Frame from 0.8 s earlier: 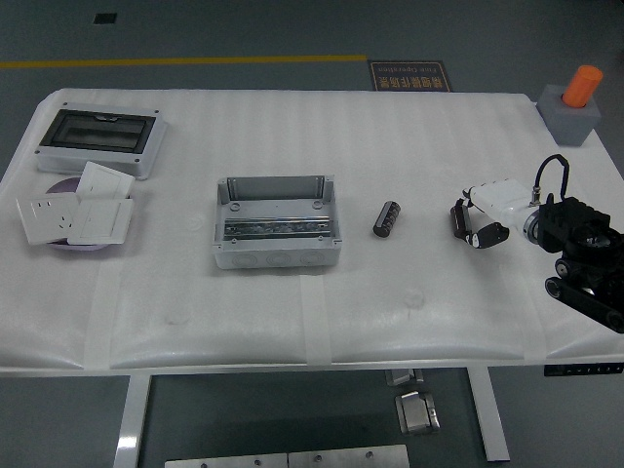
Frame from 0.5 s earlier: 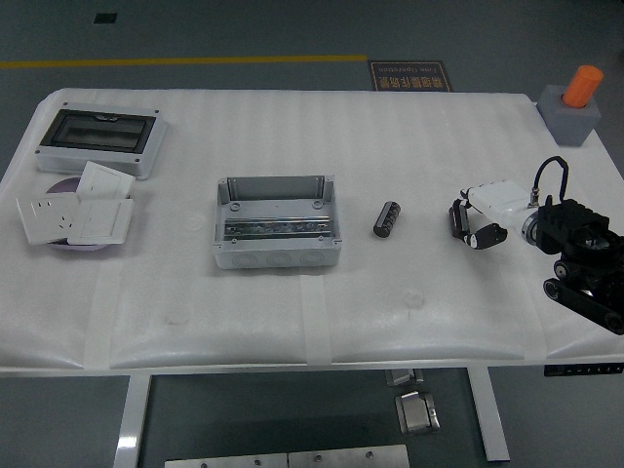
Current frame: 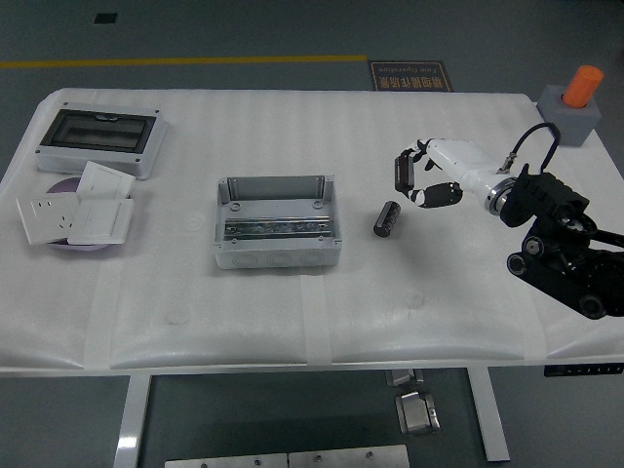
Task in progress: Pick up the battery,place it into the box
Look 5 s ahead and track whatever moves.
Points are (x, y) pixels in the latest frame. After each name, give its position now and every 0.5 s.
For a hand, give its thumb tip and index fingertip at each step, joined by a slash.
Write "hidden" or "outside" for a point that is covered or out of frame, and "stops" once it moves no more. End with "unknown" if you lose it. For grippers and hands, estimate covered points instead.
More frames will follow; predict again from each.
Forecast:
dark cylindrical battery: (403, 174) (290, 166) (297, 213) (301, 242) stops
dark cylindrical battery: (387, 218) (387, 218) (387, 218) (387, 218) (387, 218) (387, 218) (388, 219) (389, 219) (390, 220) (390, 219) (368, 195)
white and black robot hand: (401, 188)/(404, 153) (287, 183)/(293, 144) (296, 205)/(311, 150) (328, 222)/(350, 160) (370, 238)/(391, 180) (372, 243)/(392, 188) (369, 243)/(386, 193) (367, 243)/(384, 200) (374, 238)/(385, 204) (377, 233)/(386, 204) (355, 208)/(364, 178)

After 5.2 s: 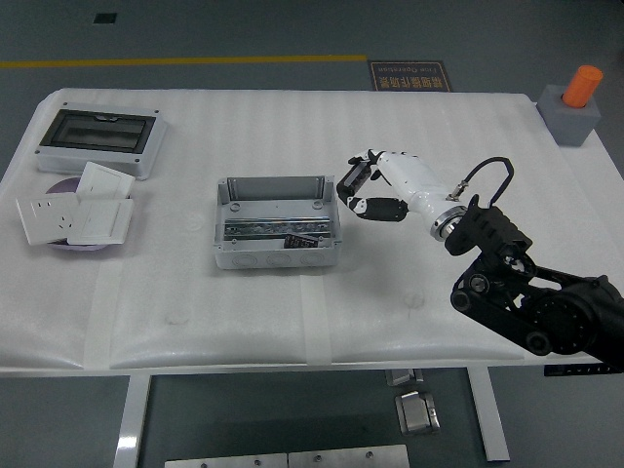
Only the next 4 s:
dark cylindrical battery: (354, 179) (276, 209) (261, 230) (250, 238) stops
white and black robot hand: (340, 193)/(349, 162) (262, 226)/(267, 191) (272, 227)/(278, 163) (343, 152)/(363, 90) (459, 94)/(495, 43) (553, 74)/(592, 39) (581, 70)/(620, 38) (570, 72)/(612, 40) (562, 74)/(602, 41)

